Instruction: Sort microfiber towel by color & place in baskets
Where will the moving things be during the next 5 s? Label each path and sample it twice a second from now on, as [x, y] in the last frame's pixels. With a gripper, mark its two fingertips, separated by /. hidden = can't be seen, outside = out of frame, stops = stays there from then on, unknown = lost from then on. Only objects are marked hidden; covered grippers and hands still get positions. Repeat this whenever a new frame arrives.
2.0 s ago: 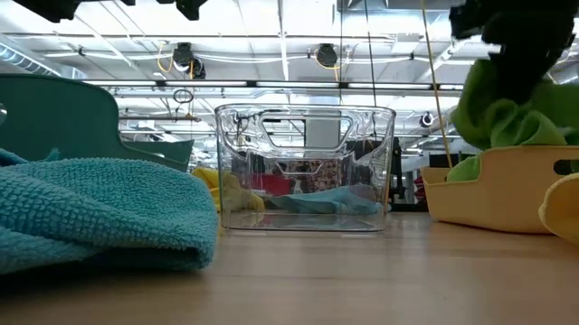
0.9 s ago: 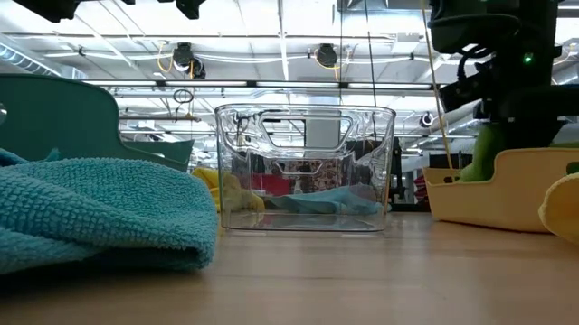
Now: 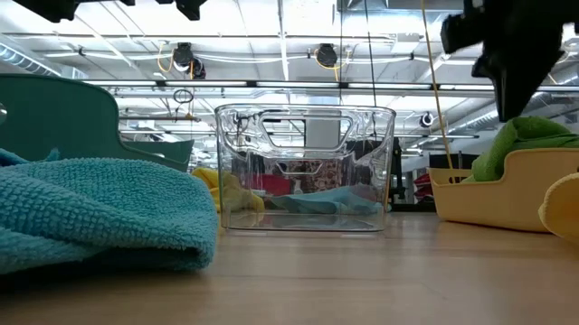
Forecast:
green towel: [525, 162] [525, 168] [525, 173] stops
blue towel: [95, 217] [95, 217] [95, 217] [95, 217] [95, 217] [95, 220] [100, 202] [148, 90] [217, 49] [243, 47] [257, 37]
robot's left gripper: outside outside outside outside [179, 99]/[104, 60] [134, 205]/[28, 192] [96, 233]/[78, 234] [193, 15]/[190, 12] [255, 26]/[255, 25] [273, 3]/[272, 1] outside
robot's right gripper: [512, 123]/[509, 124] [535, 192]/[534, 191] [500, 135]/[499, 135] [438, 76]/[438, 77] [430, 66]/[429, 67] [424, 65]/[423, 65] [418, 52]/[416, 54] [355, 33]/[350, 34] outside outside [234, 24]/[252, 19]

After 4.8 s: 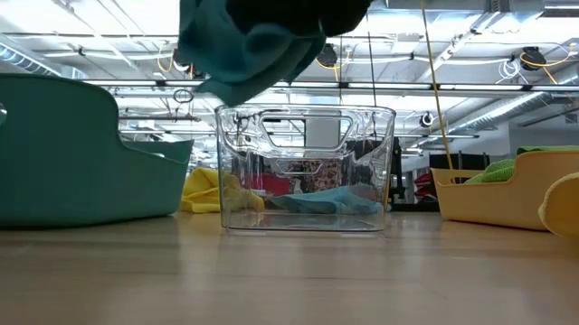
blue towel: [252, 38] [264, 35] [298, 8] [304, 55] [302, 126] [305, 166] [315, 157] [312, 155] [307, 172] [301, 190] [301, 190]
robot's left gripper: outside outside [251, 30]/[244, 23] [236, 47]/[226, 44] [241, 36]/[232, 29] [247, 26]/[239, 15] [249, 21]/[238, 6] [250, 18]/[239, 2] [250, 21]/[239, 6] [251, 22]/[240, 8] [254, 31]/[245, 20]
robot's right gripper: [232, 15]/[252, 8] [252, 10]/[259, 7] outside [297, 67]/[298, 68] [288, 145]/[289, 146] [293, 156]/[297, 158] [308, 135]/[311, 140] [308, 127]/[311, 128] [306, 100]/[308, 100] [301, 165]/[301, 165] [299, 165]/[299, 165]

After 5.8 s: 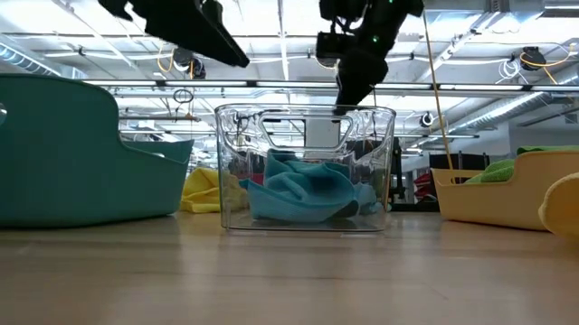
blue towel: [327, 201] [327, 201] [328, 201] [334, 195] [337, 160] [314, 98] [299, 73] [301, 78] [296, 89] [293, 114] [294, 146]
robot's left gripper: [247, 62]/[238, 62] [251, 70]/[245, 69] [253, 67]/[250, 63] [255, 65]/[249, 63] [272, 59]/[269, 62] [291, 31]/[297, 32] outside [280, 2]/[287, 0] [288, 31]/[288, 31] [280, 98]/[280, 98] [293, 126]/[293, 126]
robot's right gripper: [335, 123]/[334, 123] [363, 169]/[360, 168] [360, 202]/[358, 195] [363, 216]/[363, 215] [349, 136]/[349, 136] [323, 19]/[323, 19] outside [306, 6]/[306, 6] [319, 24]/[318, 30] [336, 36]/[334, 47] [317, 99]/[316, 100]

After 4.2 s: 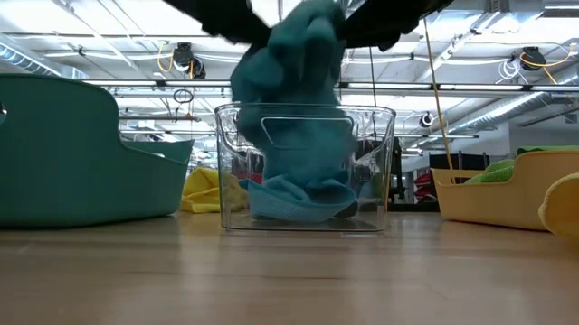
blue towel: [292, 95] [293, 127] [289, 138] [282, 126] [287, 137] [301, 156] [306, 165] [305, 166] [303, 171] [309, 174] [313, 182]
robot's left gripper: [280, 45]/[280, 45] [290, 124]/[290, 124] [296, 120]/[296, 120] [284, 72]/[283, 70] [307, 87]/[310, 83] [254, 102]/[251, 97] [283, 132]/[282, 132] [266, 117]/[263, 115] [252, 110]/[254, 112] [237, 125]/[240, 129] [223, 143]/[224, 144]
robot's right gripper: [334, 37]/[331, 46] [326, 40]/[325, 49] [317, 131]/[317, 131] [337, 145]/[337, 145] [340, 57]/[340, 57] [327, 132]/[327, 132] [332, 160]/[332, 160] [313, 107]/[313, 107] [311, 177]/[311, 177] [308, 139]/[308, 139] [287, 200]/[287, 200]

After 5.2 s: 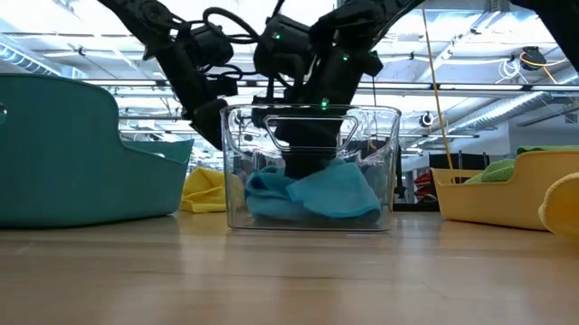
yellow towel: [217, 192] [217, 192] [215, 196] [217, 185] [223, 121] [213, 72] [200, 54] [188, 55] [176, 56] [163, 49] [149, 52]
robot's left gripper: [218, 145]/[221, 147] [211, 164]/[216, 166] [210, 196]/[217, 201] [211, 197]/[212, 197] [220, 102]/[220, 102] [202, 55]/[202, 54] [203, 16]/[203, 15] [194, 23]/[188, 9] [158, 58]/[156, 41] [143, 74]/[142, 61] [126, 85]/[118, 75]
robot's right gripper: [283, 206]/[283, 206] [291, 141]/[291, 141] [292, 123]/[292, 123] [284, 119]/[284, 119] [238, 81]/[238, 81] [213, 41]/[223, 41] [197, 39]/[216, 45] [191, 30]/[191, 31] [182, 33]/[183, 34] [177, 28]/[178, 29] [162, 32]/[163, 33]

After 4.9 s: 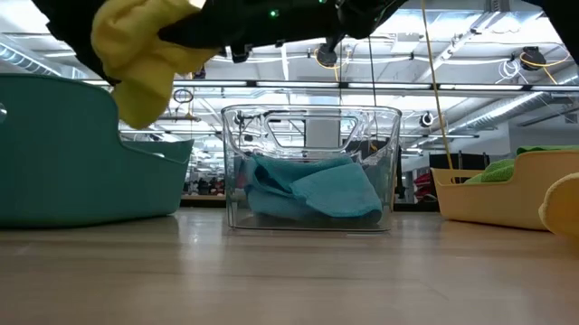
yellow towel: [149, 52] [149, 52] [147, 51] [141, 80] [134, 110] [127, 142] [122, 161] stops
golden yellow towel: [565, 208] [565, 208] [565, 208] [565, 208] [565, 208] [565, 208] [565, 208] [565, 208] [564, 210] [555, 214] [499, 145]
robot's left gripper: [128, 90]/[122, 81] [135, 39]/[119, 13] [158, 46]/[144, 26] [124, 72]/[122, 71] [118, 120]/[116, 120] [112, 125]/[105, 122] [160, 62]/[154, 50] [198, 62]/[194, 54] [226, 85]/[222, 76] [228, 82]/[225, 71] [237, 73]/[236, 62]
robot's right gripper: [163, 33]/[164, 34] [164, 36]/[165, 37] [159, 33]/[161, 34] [181, 76]/[192, 82] [231, 84]/[236, 88] [331, 88]/[320, 92] [433, 32]/[414, 52] outside outside outside [546, 83]/[544, 83]

